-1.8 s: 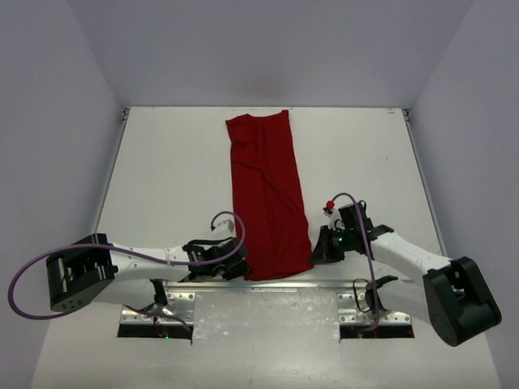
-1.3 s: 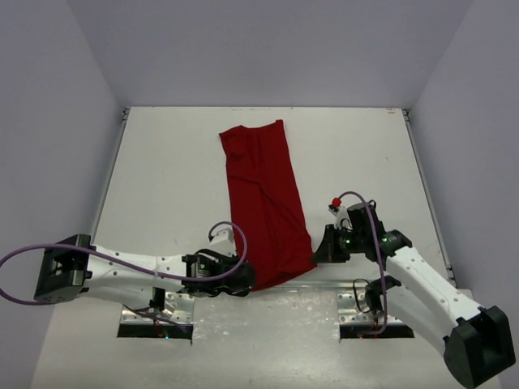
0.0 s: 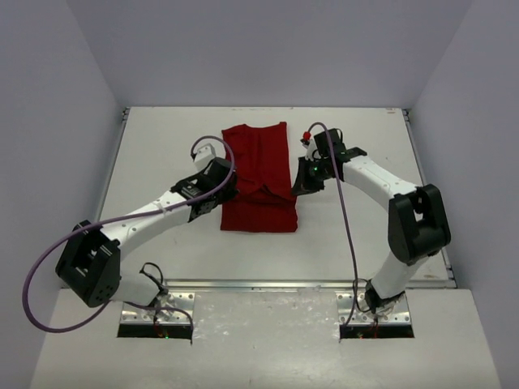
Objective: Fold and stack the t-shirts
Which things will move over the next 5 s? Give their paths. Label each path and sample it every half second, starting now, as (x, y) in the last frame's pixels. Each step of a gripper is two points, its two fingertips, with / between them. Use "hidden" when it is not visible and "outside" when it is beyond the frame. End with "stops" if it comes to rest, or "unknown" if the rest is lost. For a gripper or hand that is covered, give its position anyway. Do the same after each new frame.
robot's left gripper: (231, 189)/(231, 189) (228, 183)/(228, 183) (230, 176)/(230, 176) (217, 179)/(239, 168) (226, 193)/(240, 186) (237, 188)/(244, 185) (240, 189)/(245, 187) (235, 159)/(242, 156) (220, 167)/(220, 167) (225, 172)/(225, 172) (211, 162)/(211, 162)
robot's right gripper: (292, 194)/(292, 194) (288, 185)/(288, 185) (286, 178)/(286, 178) (283, 168)/(293, 170) (272, 191)/(280, 190) (265, 174)/(272, 174) (263, 150)/(271, 150) (279, 198)/(287, 198) (274, 210)/(279, 211) (275, 210)/(280, 210) (273, 215)/(278, 216)

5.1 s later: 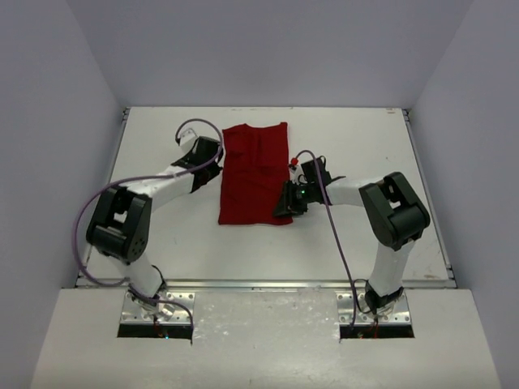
red t-shirt: (255, 176) (256, 176) (257, 176) (260, 181) (264, 186) (264, 187) (266, 191) (268, 199) (268, 200) (266, 193) (264, 191)
robot's left gripper: (213, 170)/(213, 170) (226, 214)/(226, 214) (225, 213)/(225, 213) (221, 229)/(221, 229) (211, 236)/(223, 229) (232, 239)/(240, 235) (241, 235)/(241, 235) (244, 249)/(244, 249) (240, 220)/(240, 220) (226, 189)/(226, 189) (226, 169)/(226, 169)
robot's right gripper: (273, 215)/(278, 216) (275, 208)/(276, 208) (286, 221)/(286, 221) (294, 227)/(294, 227) (295, 217)/(312, 220) (302, 226)/(314, 228) (305, 232)/(305, 232) (309, 239)/(309, 239) (311, 213)/(311, 213) (304, 187)/(304, 187) (297, 168)/(297, 168)

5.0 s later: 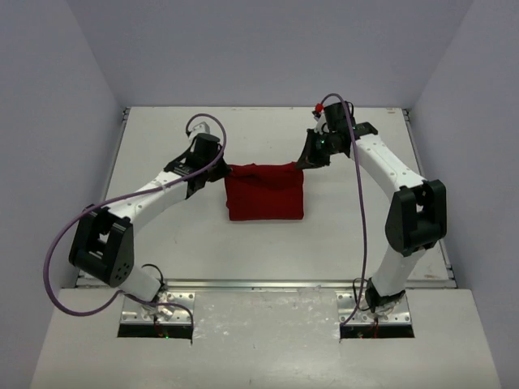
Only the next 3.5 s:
robot's left gripper: (227, 168)/(227, 168) (232, 164)/(232, 164) (219, 164)/(240, 153) (237, 155)/(239, 154) (239, 164)/(239, 164) (233, 158)/(233, 158) (186, 131)/(212, 116) (147, 192)/(178, 182)
robot's right gripper: (297, 167)/(297, 167) (293, 160)/(293, 160) (286, 160)/(298, 164) (284, 158)/(291, 159) (279, 166)/(279, 166) (288, 163)/(289, 164) (287, 131)/(309, 134) (344, 207)/(374, 204)

